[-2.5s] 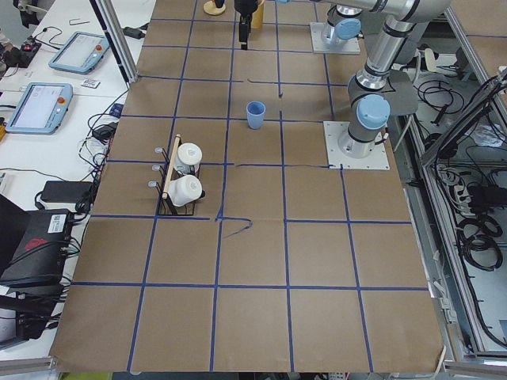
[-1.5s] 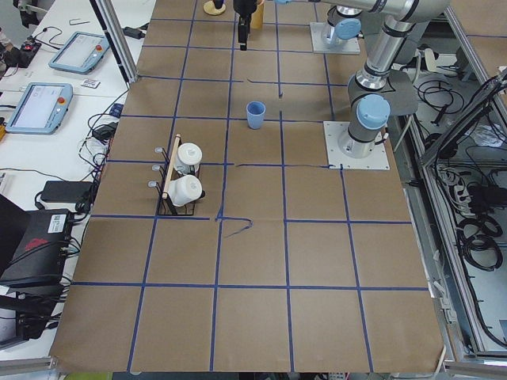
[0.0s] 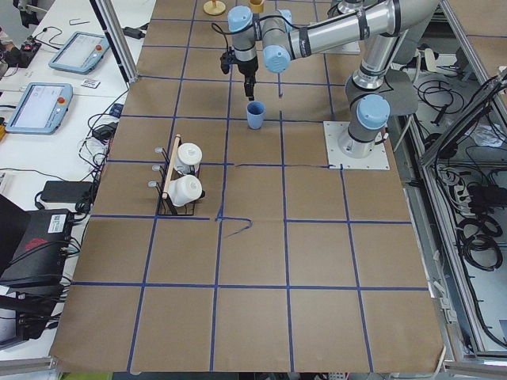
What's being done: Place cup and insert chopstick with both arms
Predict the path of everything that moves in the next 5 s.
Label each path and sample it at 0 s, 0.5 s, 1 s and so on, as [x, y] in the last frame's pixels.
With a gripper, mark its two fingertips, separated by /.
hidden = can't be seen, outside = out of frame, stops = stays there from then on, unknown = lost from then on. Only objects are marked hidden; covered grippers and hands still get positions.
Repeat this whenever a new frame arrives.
light blue cup: [255, 115] [255, 115] [252, 111] [241, 96] [236, 86] [233, 78] [231, 70] stops
right gripper: [251, 101]/[251, 96] [253, 106]/[253, 102] [252, 107]/[252, 103] [241, 91]/[241, 87] [236, 81]/[236, 77] [233, 73]/[233, 69] [230, 64]/[230, 60] [228, 54]/[228, 51] [227, 45]/[227, 42] [237, 50]/[237, 47] [246, 55]/[246, 51]

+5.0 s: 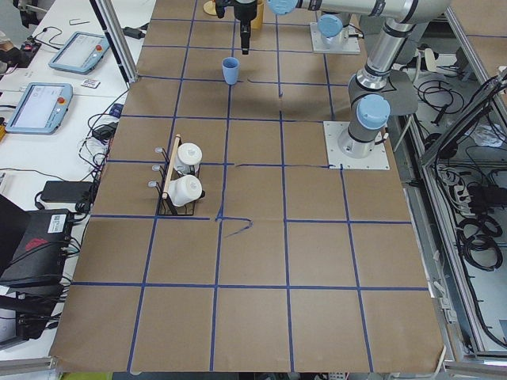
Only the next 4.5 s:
pink chopstick: hidden hidden hidden hidden [231, 41] [233, 48] [238, 59] stops
right gripper: [246, 55]/[246, 51] [245, 55]/[245, 51] [244, 54]/[244, 51] [245, 55]/[245, 51] [245, 57]/[245, 53] [249, 53]/[249, 50] [254, 46]/[254, 42] [255, 42]/[255, 39] [255, 39]/[255, 36] [255, 37]/[255, 34]
left gripper: outside outside outside outside [231, 21]/[234, 21] [229, 19]/[237, 19] [227, 17]/[243, 16] outside outside outside

